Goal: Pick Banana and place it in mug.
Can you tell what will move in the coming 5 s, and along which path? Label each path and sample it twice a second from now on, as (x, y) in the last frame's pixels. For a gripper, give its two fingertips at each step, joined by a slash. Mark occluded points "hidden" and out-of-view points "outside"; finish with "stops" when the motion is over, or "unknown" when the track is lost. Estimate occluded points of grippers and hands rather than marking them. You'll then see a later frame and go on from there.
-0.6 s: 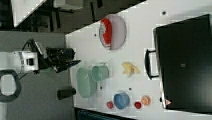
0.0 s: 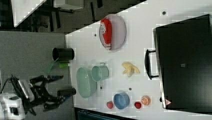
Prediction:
yellow peeled toy banana: (130, 69) (130, 69) (130, 69) (131, 70) (131, 71) (108, 68) (86, 66) (83, 70) (87, 75) (91, 79) (97, 75)
black robot gripper: (63, 77)/(69, 96) (93, 73)/(101, 85) (117, 70)/(126, 76) (123, 70)/(130, 74) (130, 71)/(133, 72) (107, 69)/(110, 71) (85, 68)/(88, 69) (82, 70)/(85, 73) (85, 74)/(88, 78) (87, 77)/(91, 82) (85, 72)/(92, 80)

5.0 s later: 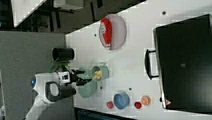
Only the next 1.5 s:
black robot gripper: (84, 72)/(92, 80) (66, 69)/(74, 80) (65, 69)/(72, 82) (77, 71)/(82, 87)

